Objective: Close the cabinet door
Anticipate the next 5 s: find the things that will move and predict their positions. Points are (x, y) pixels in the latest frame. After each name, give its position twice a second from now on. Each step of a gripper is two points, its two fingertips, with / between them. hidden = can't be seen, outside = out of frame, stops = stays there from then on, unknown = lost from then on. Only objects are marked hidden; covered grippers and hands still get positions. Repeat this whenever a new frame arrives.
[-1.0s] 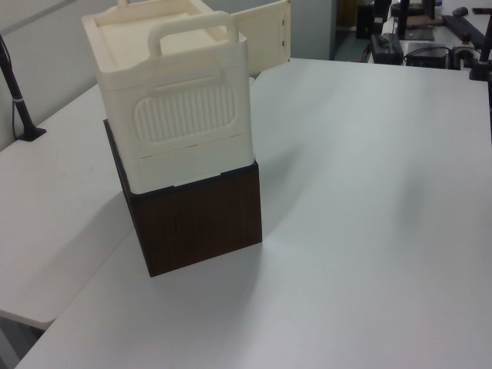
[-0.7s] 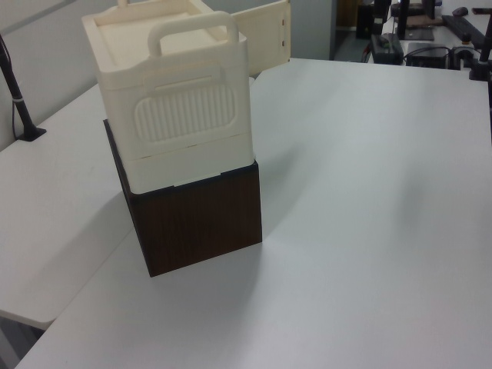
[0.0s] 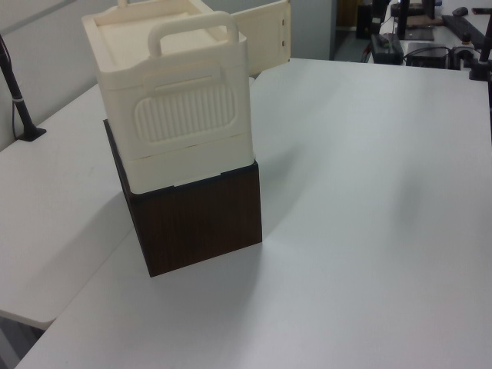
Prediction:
cream plastic cabinet door: (255, 41) (255, 41) (255, 41) (255, 41) (255, 41) (259, 43) (265, 63) hidden hidden hidden hidden
gripper: (382, 20)/(377, 31) (349, 11)/(345, 13) outside outside outside (263, 8)/(263, 8) (272, 34)/(272, 34) (260, 54)/(260, 54) (246, 57)/(246, 57) (284, 55)/(283, 55) (364, 24)/(356, 28)

